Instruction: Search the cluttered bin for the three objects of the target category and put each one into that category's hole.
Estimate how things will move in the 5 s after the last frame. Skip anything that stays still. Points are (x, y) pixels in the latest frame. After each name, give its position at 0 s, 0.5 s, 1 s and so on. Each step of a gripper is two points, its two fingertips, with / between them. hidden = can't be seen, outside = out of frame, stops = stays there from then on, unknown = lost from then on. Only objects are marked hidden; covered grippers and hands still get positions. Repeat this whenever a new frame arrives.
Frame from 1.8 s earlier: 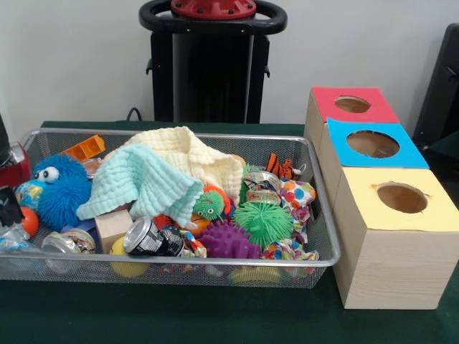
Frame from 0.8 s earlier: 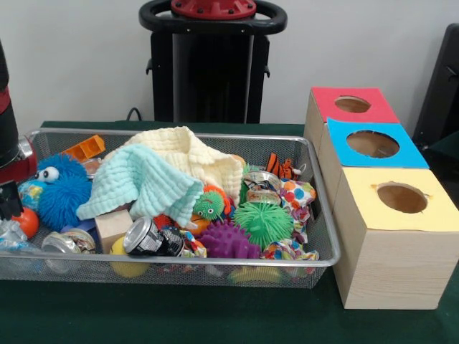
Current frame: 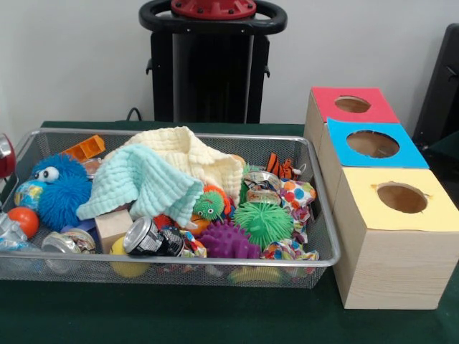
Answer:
gripper: outside outside outside outside outside (8, 198)/(8, 198) (37, 201)/(26, 206) (56, 197)/(27, 211) (61, 198)/(32, 212) (54, 200)/(25, 213) (49, 199)/(20, 212)

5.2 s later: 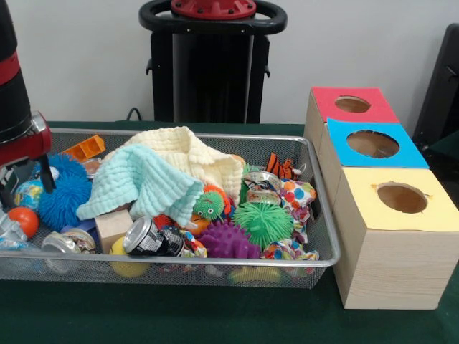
gripper: (44, 195)/(14, 209) (24, 184)/outside (10, 187)/outside (13, 201)/outside (28, 221)/outside (30, 228)/(2, 245) (15, 235)/outside (13, 238)/outside (12, 238)/outside (14, 237)/outside (19, 229)/outside

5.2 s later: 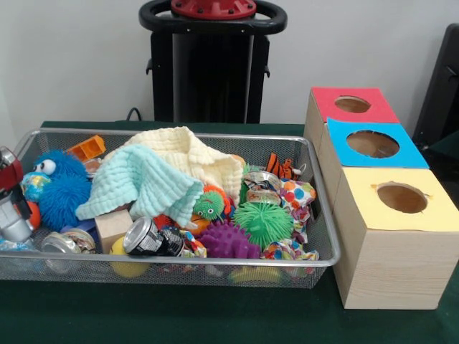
silver crushed can: (12, 221) (13, 219) (13, 219) (20, 214) (27, 207) (31, 203) (34, 202) (34, 200) stops
globe ball: (36, 188) (35, 184) (35, 184) (34, 172) (33, 160) (35, 156) (35, 162) stops
gripper: (25, 223)/(1, 242) (26, 221)/(2, 239) (27, 221)/(3, 239) (31, 214)/(8, 231) (42, 201)/(18, 215) (44, 201)/(19, 211) (52, 197)/(27, 204) (52, 197)/(27, 201) (52, 189)/(27, 191) (45, 166)/(18, 168) (33, 158)/(5, 160)

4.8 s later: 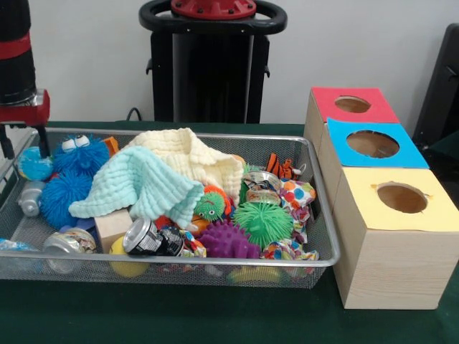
gripper: (39, 157)/(12, 159) (19, 174)/outside outside outside outside (7, 264)/outside (20, 303)/outside (32, 307)/outside (19, 278)/outside (15, 267)/outside (13, 261)/outside

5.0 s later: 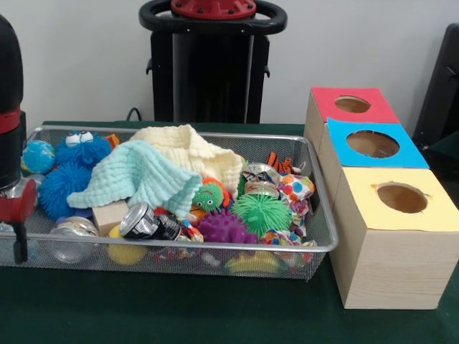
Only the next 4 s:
gripper: (13, 261)/outside (13, 261)/outside (8, 296)/outside outside outside outside outside outside outside

